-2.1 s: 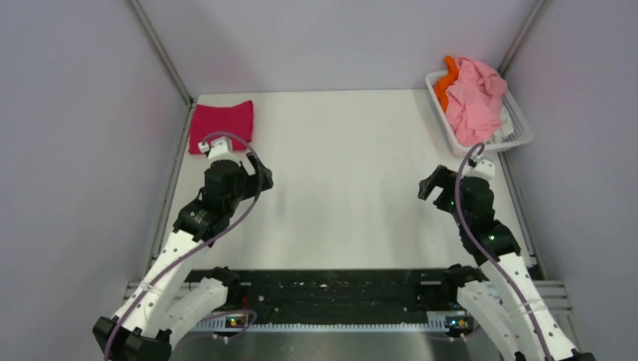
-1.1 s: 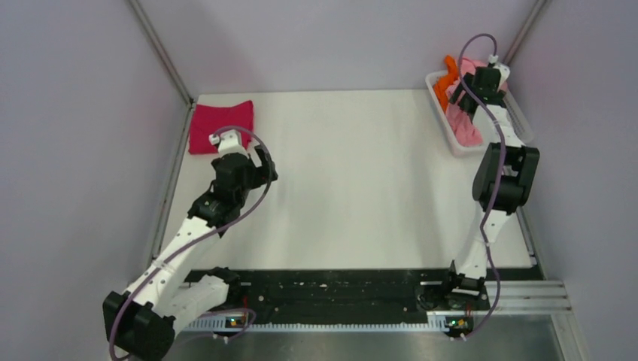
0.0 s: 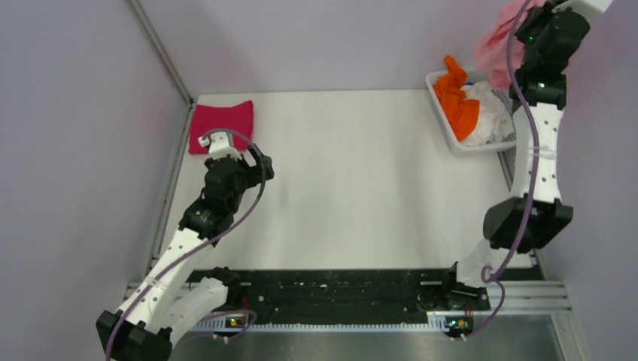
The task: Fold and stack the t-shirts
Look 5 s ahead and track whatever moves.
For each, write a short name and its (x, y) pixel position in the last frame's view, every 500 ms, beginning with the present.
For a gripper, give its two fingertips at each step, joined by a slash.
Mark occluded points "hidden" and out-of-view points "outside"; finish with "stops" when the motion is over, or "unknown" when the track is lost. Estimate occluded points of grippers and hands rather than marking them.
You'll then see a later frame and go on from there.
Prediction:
pink t-shirt: (504, 45) (401, 82) (330, 174) (354, 208) (354, 208) (355, 206) (356, 197) (351, 195) (351, 195) (350, 187) (334, 155)
robot's left gripper: (241, 167)/(269, 158) (241, 180)/(268, 171) (237, 198)/(262, 187) (264, 239)/(286, 230) (287, 272)/(308, 269) (320, 270)/(320, 270) (257, 183)/(257, 183) (248, 189)/(248, 189) (250, 188)/(250, 188) (248, 170)/(248, 170) (176, 126)/(176, 126)
robot's right gripper: (533, 10)/(535, 10) (395, 32)/(396, 32) (382, 154)/(393, 155) (415, 180)/(442, 192) (409, 198)/(434, 209) (414, 197)/(439, 209) (411, 194)/(435, 203) (397, 175)/(413, 181) (391, 180)/(397, 183) (402, 156)/(403, 156) (486, 98)/(487, 98)

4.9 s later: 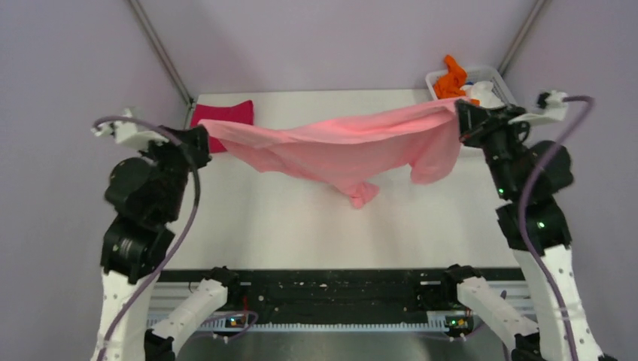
pink t-shirt: (344, 146) (310, 192) (334, 225) (332, 225) (332, 225) (332, 225) (333, 223) (333, 220) (334, 218) (333, 213) (329, 195)
robot's left gripper: (204, 124)/(204, 124) (68, 158)/(68, 158) (218, 80)/(218, 80) (247, 122)/(271, 114) (269, 157)/(291, 146) (285, 162)/(302, 153) (293, 147)/(304, 140) (302, 115)/(310, 108) (277, 141)/(298, 129) (275, 194)/(300, 187) (273, 161)/(296, 152)
robot's right gripper: (459, 100)/(460, 100) (532, 130)/(533, 130) (454, 131)/(455, 131) (412, 150)/(435, 164) (392, 169)/(414, 181) (393, 180)/(415, 194) (393, 161)/(413, 176) (390, 129)/(409, 143) (392, 136)/(416, 145) (381, 191)/(406, 198) (381, 158)/(406, 166)

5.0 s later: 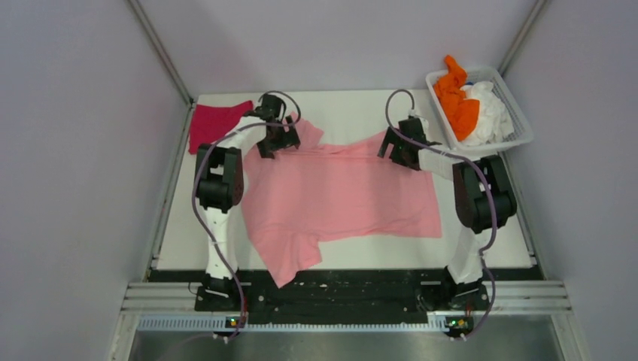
pink t-shirt: (329, 193) (331, 180) (331, 179) (331, 179) (331, 179) (331, 179) (332, 180) (335, 182) (338, 179) (341, 170) (340, 166)
robot's left gripper: (273, 157)/(296, 148) (274, 151)/(296, 142) (276, 216)/(302, 213) (269, 261)/(286, 258) (281, 257)/(281, 257) (281, 257)/(281, 257) (280, 255)/(280, 255) (281, 263)/(281, 263) (301, 209)/(301, 209) (277, 176)/(277, 176) (274, 155)/(274, 155)
robot's right gripper: (381, 155)/(406, 163) (385, 149)/(409, 157) (409, 192)/(433, 206) (422, 208)/(446, 225) (425, 215)/(442, 227) (427, 212)/(434, 217) (433, 219)/(433, 219) (433, 237)/(434, 237) (430, 232)/(431, 233) (433, 201)/(433, 201) (432, 190)/(433, 190)

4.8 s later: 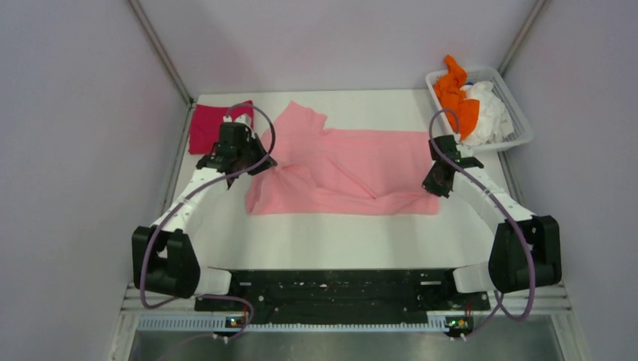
pink t-shirt: (340, 167) (339, 164) (339, 164) (339, 167) (337, 188) (335, 203) stops
robot's left gripper: (275, 163)/(275, 163) (274, 148)/(278, 145) (262, 160)/(283, 148) (277, 193)/(296, 179) (264, 221)/(285, 207) (257, 238)/(278, 221) (258, 140)/(279, 127) (276, 124)/(297, 120) (284, 133)/(292, 133) (288, 140)/(288, 140) (289, 134)/(289, 134)
robot's right gripper: (431, 191)/(432, 191) (431, 176)/(436, 180) (420, 171)/(445, 186) (386, 183)/(410, 193) (398, 211)/(421, 225) (403, 222)/(428, 238) (406, 177)/(432, 191) (410, 178)/(436, 192) (415, 175)/(440, 189) (413, 158)/(435, 169) (420, 156)/(432, 163)

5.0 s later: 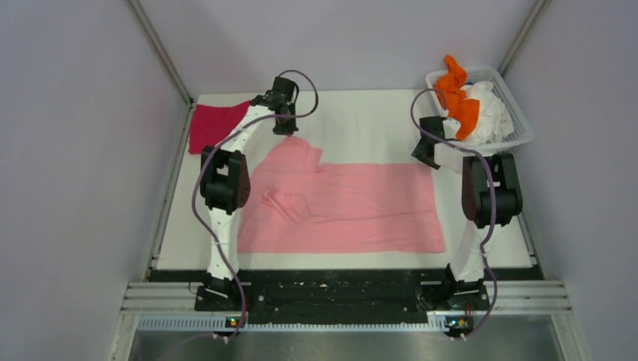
pink t-shirt: (335, 203) (336, 205) (339, 208) (341, 214) (341, 220) (339, 221) (339, 221) (339, 200) (340, 176) stops
robot's left gripper: (289, 134)/(289, 134) (287, 151)/(287, 151) (284, 162)/(284, 162) (271, 180)/(271, 180) (258, 207)/(258, 207) (247, 238)/(263, 228) (272, 219)/(295, 205) (288, 164)/(305, 147) (337, 114)/(348, 98) (322, 123)/(343, 111) (288, 251)/(310, 245)
robot's right gripper: (420, 157)/(432, 163) (425, 165)/(428, 166) (430, 165)/(431, 165) (435, 168)/(435, 168) (438, 179)/(439, 180) (439, 192)/(465, 210) (385, 192)/(411, 199) (357, 213)/(383, 215) (328, 224)/(352, 221) (356, 217)/(381, 219) (373, 238)/(390, 241)

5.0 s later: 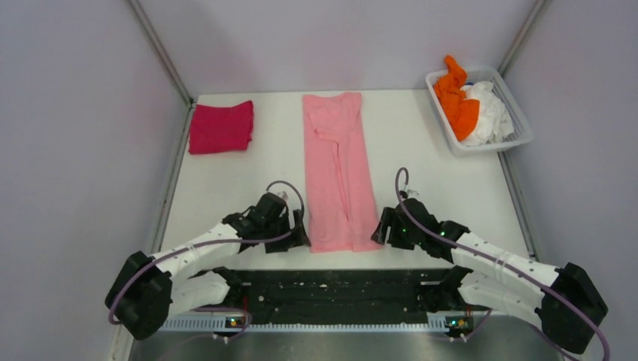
pink t-shirt: (340, 175) (340, 175) (339, 188) (338, 176) (337, 162) (337, 155) (337, 155) (337, 151) (336, 146) stops
robot's left gripper: (288, 248)/(310, 242) (310, 251)/(319, 248) (312, 262)/(312, 262) (324, 229)/(324, 229) (311, 178)/(311, 178) (309, 161)/(309, 161) (290, 160)/(309, 147) (282, 221)/(303, 208) (280, 219)/(301, 206) (294, 190)/(307, 182) (304, 186)/(304, 186)
robot's right gripper: (373, 236)/(390, 240) (374, 245)/(382, 246) (373, 260)/(373, 260) (358, 232)/(359, 232) (361, 173)/(362, 173) (366, 159)/(366, 159) (362, 147)/(381, 155) (322, 171)/(344, 171) (313, 143)/(334, 145) (351, 166)/(373, 170) (360, 187)/(368, 189)

